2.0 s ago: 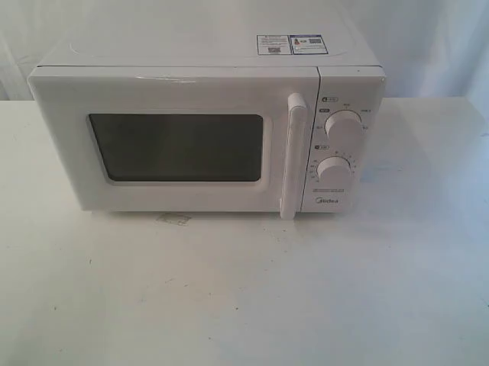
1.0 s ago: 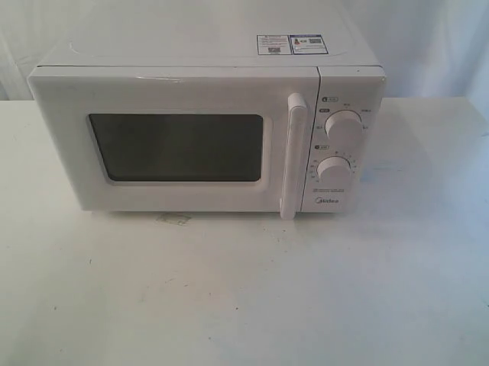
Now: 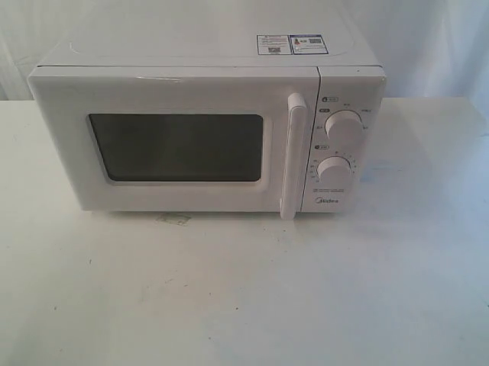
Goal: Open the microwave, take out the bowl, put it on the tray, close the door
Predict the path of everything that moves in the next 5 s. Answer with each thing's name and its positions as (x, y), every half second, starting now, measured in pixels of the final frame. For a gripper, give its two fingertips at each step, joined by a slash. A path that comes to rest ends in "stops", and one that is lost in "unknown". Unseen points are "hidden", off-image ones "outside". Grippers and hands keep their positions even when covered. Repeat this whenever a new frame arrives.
robot's right gripper: outside outside outside (289, 223)/(289, 223) (337, 124)/(337, 124) (326, 141)/(326, 141) (306, 139)/(308, 136) (293, 142)/(314, 122) (259, 157)/(281, 136) (259, 154)/(280, 135) (263, 152)/(281, 134)

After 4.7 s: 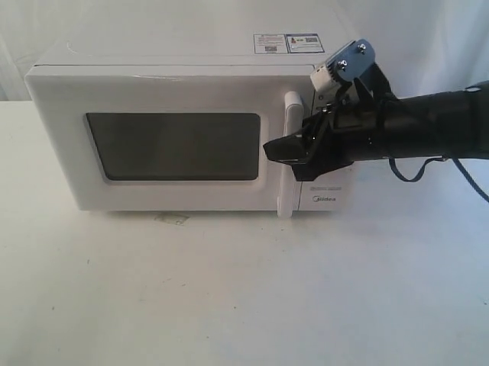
white microwave door: (178, 141) (176, 147) (174, 153) (174, 155) (175, 156) (174, 158) (143, 190) (75, 216) (44, 220) stops
robot's right gripper: (261, 149)/(282, 131) (257, 170)/(260, 162) (262, 172)/(265, 165) (279, 182)/(284, 174) (332, 169)/(332, 169) (344, 95)/(344, 95) (295, 148)/(295, 148) (266, 144)/(267, 144) (205, 169)/(205, 169) (214, 195)/(214, 195) (209, 169)/(211, 155)

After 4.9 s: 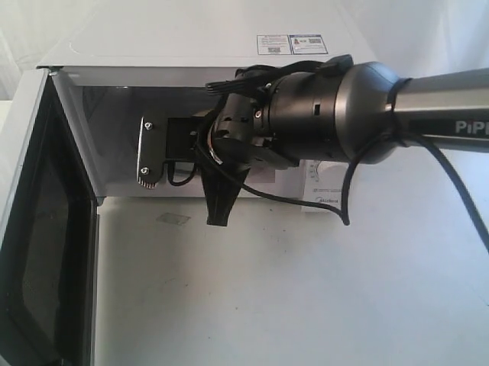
robot's right gripper: (213, 164)/(213, 162) (194, 188)/(197, 151) (204, 173)/(209, 139) (212, 159)/(212, 157) (207, 164)/(209, 150) (204, 175)/(206, 147) (207, 161)/(207, 160) (207, 154)/(208, 152) (203, 144)/(203, 142) (189, 165)/(189, 164) (175, 188)/(176, 187)

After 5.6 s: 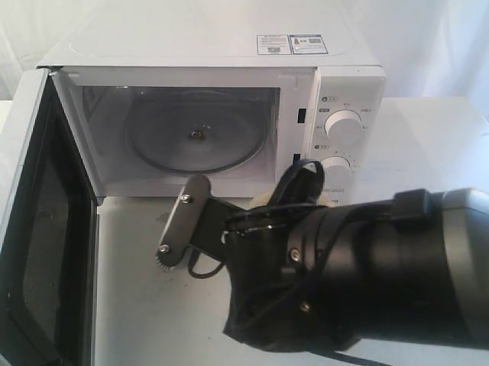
cream bowl: (292, 225) (330, 228) (354, 230) (355, 230) (356, 230) (356, 230) (358, 230) hidden hidden hidden hidden
robot's right gripper: (268, 247)/(269, 245) (324, 250)/(325, 249) (330, 239)/(331, 238) (328, 239)/(329, 238) (328, 238)/(329, 237) (329, 237)/(330, 236) (328, 234)/(329, 232) (326, 230)/(327, 228) (324, 226)/(325, 225) (315, 227)/(321, 219) (323, 229)/(336, 211)

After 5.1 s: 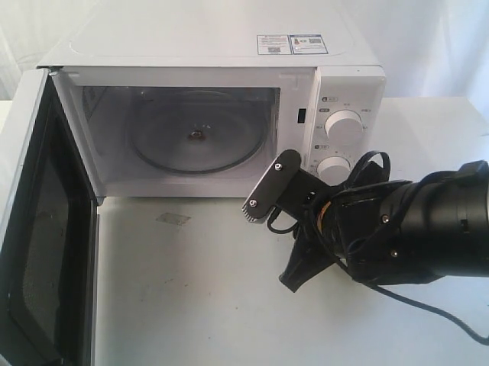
white microwave door: (44, 220) (44, 220) (44, 220) (44, 220) (44, 220) (44, 220) (44, 220) (44, 220) (44, 220) (104, 220) (138, 202)
robot's left gripper: outside outside outside outside outside outside outside outside outside outside (20, 168)/(23, 169)
robot's right gripper: (311, 231)/(325, 213) (288, 169)/(288, 169) (280, 179)/(280, 179) (305, 125)/(305, 125) (304, 147)/(305, 147) (282, 144)/(282, 144) (272, 155)/(272, 155) (257, 154)/(258, 154) (282, 156)/(283, 156) (278, 147)/(278, 147) (271, 67)/(271, 67)

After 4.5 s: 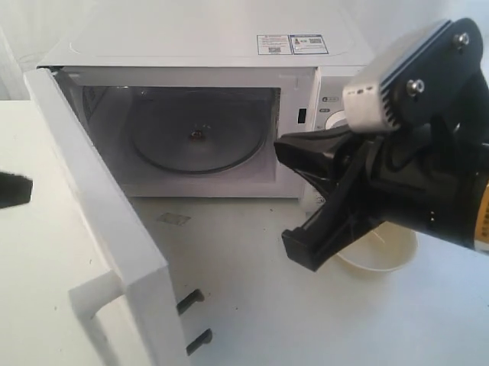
white microwave door: (104, 220) (138, 202) (179, 147) (179, 147) (179, 146) (179, 146) (180, 145) (172, 161) (159, 181) (160, 181) (169, 166)
robot's left gripper: outside (20, 168)/(23, 169) (78, 105)/(80, 106) (73, 110)/(75, 111) (74, 121)/(76, 122) (46, 103)/(49, 104) outside outside outside (12, 134)/(15, 135) (28, 100)/(31, 101)
robot's right gripper: (278, 147)/(278, 147) (271, 67)/(271, 67) (272, 52)/(272, 52) (235, 140)/(236, 140) (254, 126)/(254, 126) (243, 113)/(243, 113) (262, 97)/(262, 97) (265, 75)/(265, 75) outside (186, 48)/(186, 47) (228, 117)/(228, 117)

